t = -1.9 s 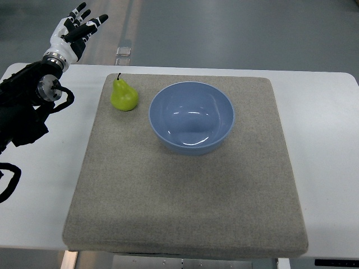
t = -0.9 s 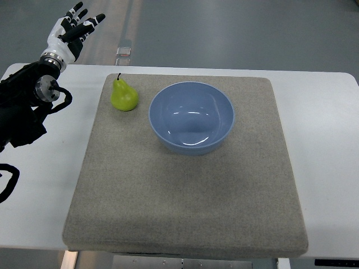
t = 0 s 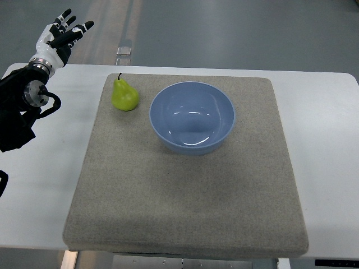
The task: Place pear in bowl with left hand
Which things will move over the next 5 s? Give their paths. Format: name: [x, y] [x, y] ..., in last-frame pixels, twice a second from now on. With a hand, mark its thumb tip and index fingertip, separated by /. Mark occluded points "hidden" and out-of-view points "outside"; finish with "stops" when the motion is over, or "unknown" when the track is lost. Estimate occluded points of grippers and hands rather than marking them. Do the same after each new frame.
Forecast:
black and white robot hand: [93, 23]/[71, 10] [107, 31]/[90, 7] [120, 39]/[109, 4] [123, 54]/[122, 13] [110, 77]/[126, 37] [109, 97]/[133, 58] [115, 108]/[138, 70] [119, 112]/[137, 73] [121, 114]/[139, 76] [123, 113]/[139, 83] [128, 110]/[137, 95]

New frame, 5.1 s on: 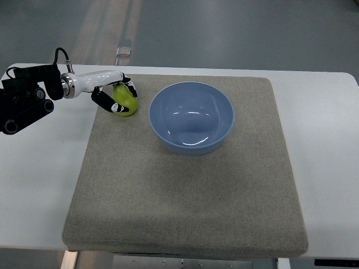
green pear: [124, 100] [124, 101] [123, 103] [124, 93] [126, 81] [154, 68] [179, 86] [189, 116] [194, 122] [197, 125] [197, 125]
black and white robot hand: [128, 110]/[136, 96] [124, 117]/[142, 85] [120, 121]/[141, 89] [123, 111]/[140, 84] [127, 99]/[141, 76] [154, 88]/[172, 63] [176, 106]/[197, 82] [185, 134]/[207, 113] [186, 139]/[213, 109] [184, 127]/[212, 90] [178, 95]/[198, 50]

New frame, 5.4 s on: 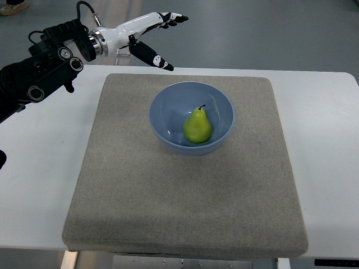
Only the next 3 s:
black and white robot hand: [173, 69]/[188, 19] [139, 41]/[130, 0] [142, 26]/[119, 0] [132, 22]/[108, 5] [132, 33]/[112, 26] [127, 31]/[108, 23] [122, 28]/[104, 21]

